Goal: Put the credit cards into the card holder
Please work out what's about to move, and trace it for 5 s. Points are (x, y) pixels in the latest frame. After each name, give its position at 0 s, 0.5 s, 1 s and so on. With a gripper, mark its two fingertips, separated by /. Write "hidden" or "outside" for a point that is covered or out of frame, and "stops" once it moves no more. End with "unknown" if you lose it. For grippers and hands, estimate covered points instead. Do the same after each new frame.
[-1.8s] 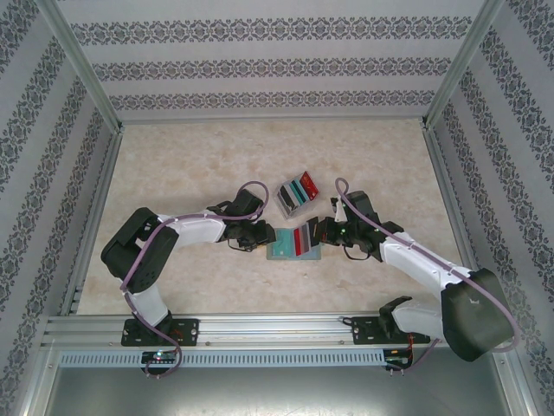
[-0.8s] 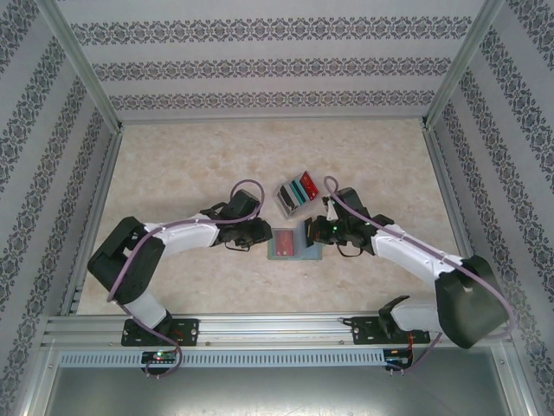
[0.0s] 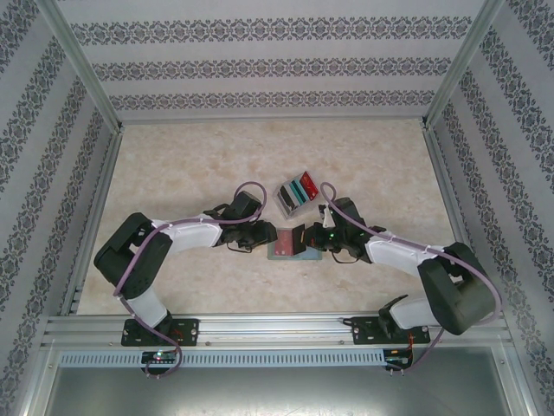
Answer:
black credit card: (299, 239) (297, 240) (295, 241) (296, 241) (299, 240) (297, 241) (294, 241) (289, 241) (287, 241) (282, 240) (280, 240)
robot's right gripper: (303, 239)/(303, 239) (300, 239)/(300, 239) (300, 239)/(300, 239) (299, 242)/(299, 242) (303, 241)/(303, 241) (302, 238)/(302, 238) (299, 242)/(299, 242) (292, 241)/(292, 241) (293, 240)/(299, 243) (289, 242)/(291, 243) (288, 240)/(294, 242)

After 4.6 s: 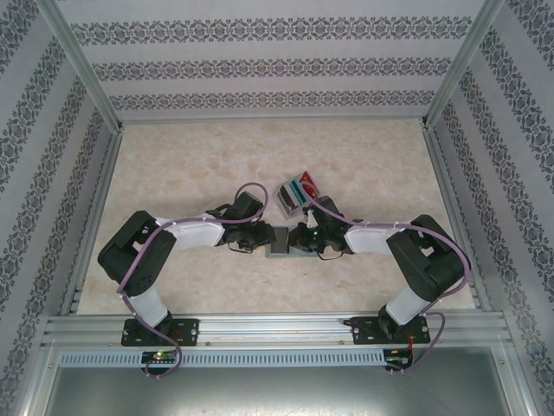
teal card holder wallet: (292, 242) (292, 242) (299, 241) stops
black credit card: (280, 240) (280, 240) (287, 239) stops
robot's left gripper: (266, 243)/(274, 240) (265, 242)/(271, 240) (263, 242)/(269, 240) (262, 240)/(269, 238) (265, 226)/(275, 223) (264, 206)/(273, 200) (264, 214)/(273, 207) (268, 233)/(279, 226) (275, 235)/(284, 229) (278, 232)/(286, 226) (279, 225)/(285, 220)
robot's right gripper: (288, 243)/(289, 243) (289, 239)/(295, 241) (300, 241)/(306, 243) (305, 235)/(314, 236) (316, 195)/(328, 196) (291, 192)/(299, 191) (297, 195)/(306, 193) (320, 227)/(337, 228) (322, 238)/(334, 238) (325, 240)/(329, 240) (317, 239)/(321, 239)

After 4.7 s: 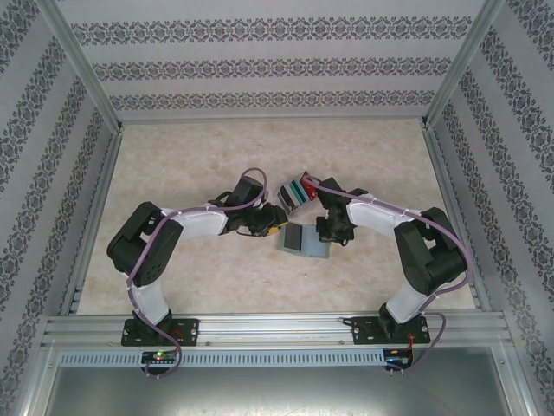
teal card holder wallet: (305, 240) (300, 239) (295, 239) stops
black credit card: (293, 237) (288, 237) (283, 238) stops
clear tray of cards: (297, 193) (297, 193) (297, 193) (297, 193) (297, 193) (297, 194) (299, 193) (303, 192) (306, 190) stops
robot's left gripper: (280, 228)/(287, 222) (281, 222)/(287, 217) (272, 226)/(278, 221) (259, 234)/(264, 229) (259, 232)/(265, 226) stops
robot's right gripper: (325, 240)/(329, 240) (310, 237)/(315, 237) (307, 234)/(316, 234) (292, 196)/(303, 194) (286, 196)/(296, 192) (288, 197)/(298, 192) (291, 194)/(297, 191) (294, 191)/(298, 189) (300, 189)/(308, 185) stops

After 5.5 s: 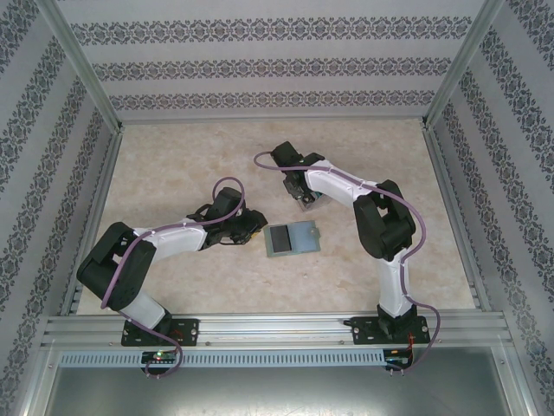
black credit card: hidden hidden hidden (305, 191) (306, 191) (302, 190) (302, 188) (300, 185) (300, 186) (298, 182) (295, 176)
robot's left gripper: (260, 230)/(266, 224) (259, 231)/(265, 225) (259, 231)/(265, 225) (262, 226)/(268, 220) (266, 220)/(273, 214) (266, 222)/(273, 215) (271, 220)/(280, 212) (294, 201)/(303, 192) (300, 196)/(303, 192) (301, 191)/(302, 191) (293, 182)/(293, 182)
robot's right gripper: (306, 186)/(310, 184) (308, 185)/(308, 185) (306, 184)/(306, 184) (312, 178)/(312, 178) (312, 180)/(312, 180) (311, 185)/(311, 185) (313, 182)/(313, 182) (315, 181)/(315, 181) (311, 182)/(314, 182) (319, 185)/(324, 185) (315, 169)/(326, 176)

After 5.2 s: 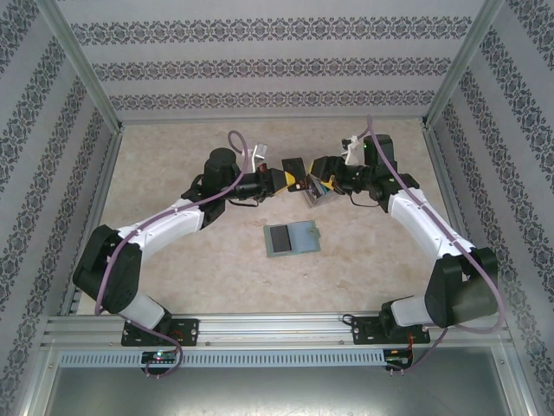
black credit card: (294, 174) (293, 175) (293, 175) (294, 173) (303, 174) (309, 177) (308, 182) (308, 187) stops
robot's left gripper: (293, 181)/(293, 181) (291, 182)/(292, 182) (292, 182)/(292, 181) (291, 181)/(292, 180) (274, 200)/(283, 192) (269, 206)/(279, 198) (269, 206)/(279, 198) (269, 208)/(278, 200) stops
robot's right gripper: (308, 171)/(318, 178) (307, 167)/(314, 174) (294, 174)/(298, 179) (294, 172)/(294, 172) (309, 165)/(309, 165) (315, 179)/(315, 179) (311, 182)/(311, 182) (305, 189)/(310, 187) stops

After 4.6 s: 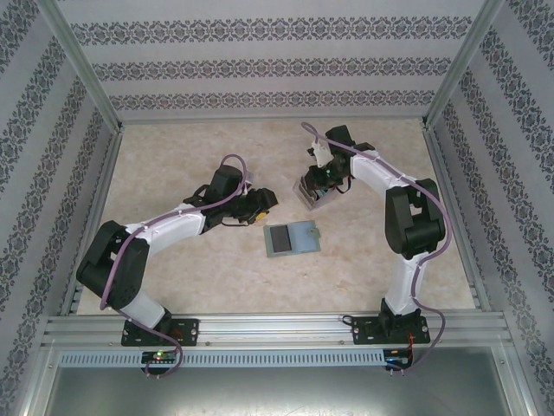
robot's right gripper: (307, 186)/(309, 186) (307, 186)/(310, 186) (304, 189)/(314, 185) (309, 190)/(317, 185) (313, 184)/(319, 180) (317, 182)/(317, 182) (316, 177)/(316, 177) (320, 174)/(320, 174) (317, 179)/(317, 179) (313, 184)/(317, 182) (326, 172)/(339, 169)

